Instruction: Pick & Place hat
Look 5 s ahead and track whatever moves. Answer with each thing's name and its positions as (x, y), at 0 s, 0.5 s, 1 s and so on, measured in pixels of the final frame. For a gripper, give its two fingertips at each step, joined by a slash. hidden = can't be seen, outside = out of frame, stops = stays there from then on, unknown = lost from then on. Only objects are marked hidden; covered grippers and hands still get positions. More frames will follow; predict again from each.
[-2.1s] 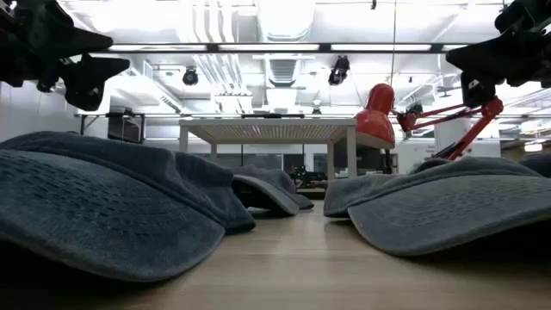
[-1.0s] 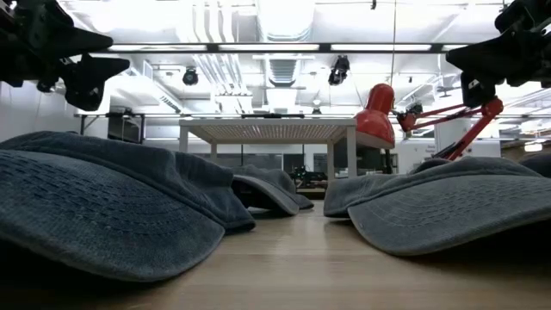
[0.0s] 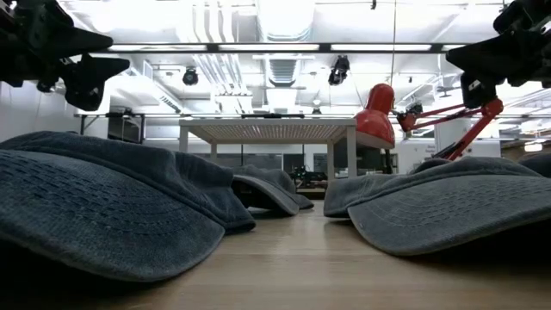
robot's right gripper: (449, 55)/(449, 55) (444, 57)/(444, 57) (444, 35)/(444, 35) (477, 73)/(477, 73) outside outside outside outside outside outside outside

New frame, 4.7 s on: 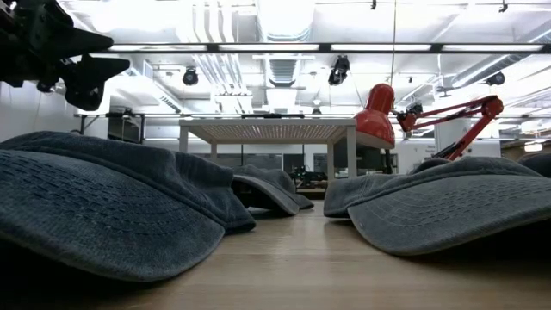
dark grey baseball cap: (544, 177) (544, 177) (544, 177) (546, 179) (547, 180) (546, 172) (529, 123) (502, 50) (456, 11) (395, 4) (341, 14)

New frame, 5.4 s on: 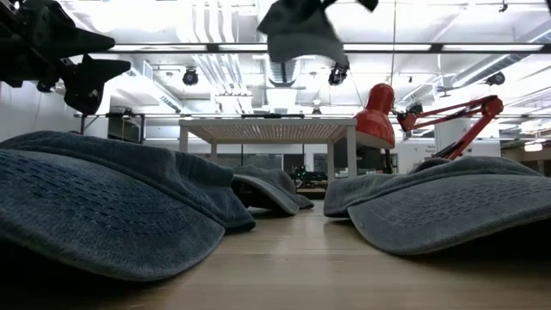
dark grey baseball cap: (303, 29) (302, 73) (303, 95) (313, 100) (312, 102) (311, 103) stops
robot's right gripper: (312, 19)/(312, 19) (317, 69)/(317, 69) (313, 87)/(313, 87) (324, 94)/(324, 94) (322, 98)/(322, 98) (320, 98)/(326, 99) (318, 94)/(330, 97) (328, 68)/(340, 73) (332, 26)/(341, 33) outside (451, 4)/(451, 4)

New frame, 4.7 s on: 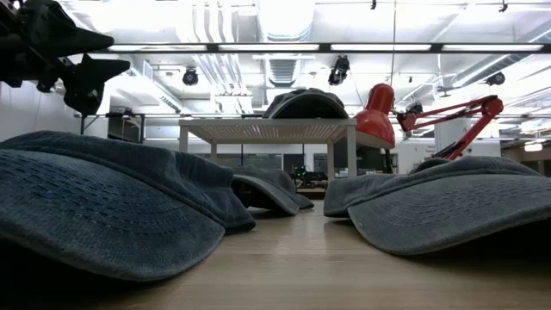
grey baseball cap: (456, 205) (456, 205) (456, 205) (456, 205) (456, 205) (456, 205) (454, 205) (449, 205) (434, 106) (426, 13) (370, 3)
robot's right gripper: outside (481, 28)/(482, 29) (489, 53)/(500, 58) (461, 78)/(488, 89) (426, 120)/(469, 131) (416, 169)/(468, 176) (431, 211)/(479, 216) (442, 204)/(447, 205) (418, 106)/(419, 107) outside outside

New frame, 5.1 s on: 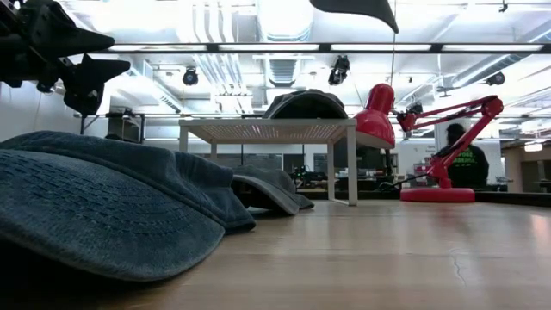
grey baseball cap: (356, 3) (334, 7) (318, 25) (304, 45) (299, 62) (306, 71) (310, 78) (311, 82) stops
robot's right gripper: outside outside outside (308, 28)/(308, 28) (316, 47)/(316, 48) (325, 60)/(325, 61) (322, 60)/(323, 60) (324, 62)/(327, 66) (320, 57)/(329, 67) (334, 28)/(342, 39) outside/(356, 9)

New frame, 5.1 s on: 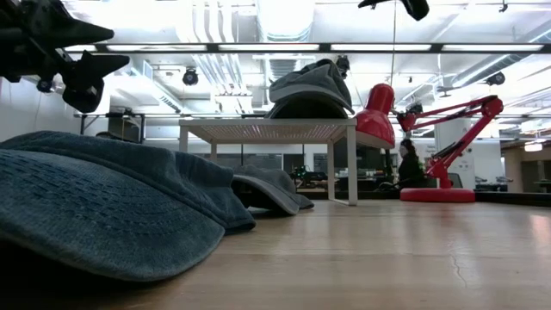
robot's left gripper: (125, 61)/(111, 38) (126, 41)/(112, 11) (149, 20)/outside (191, 20)/outside (233, 13)/outside (261, 42)/(284, 21) (267, 86)/(291, 74) (268, 94)/(292, 81) (256, 106)/(291, 90) (243, 142)/(283, 125) (236, 170)/(277, 157)
robot's right gripper: outside/(358, 5) outside outside outside outside outside outside stops

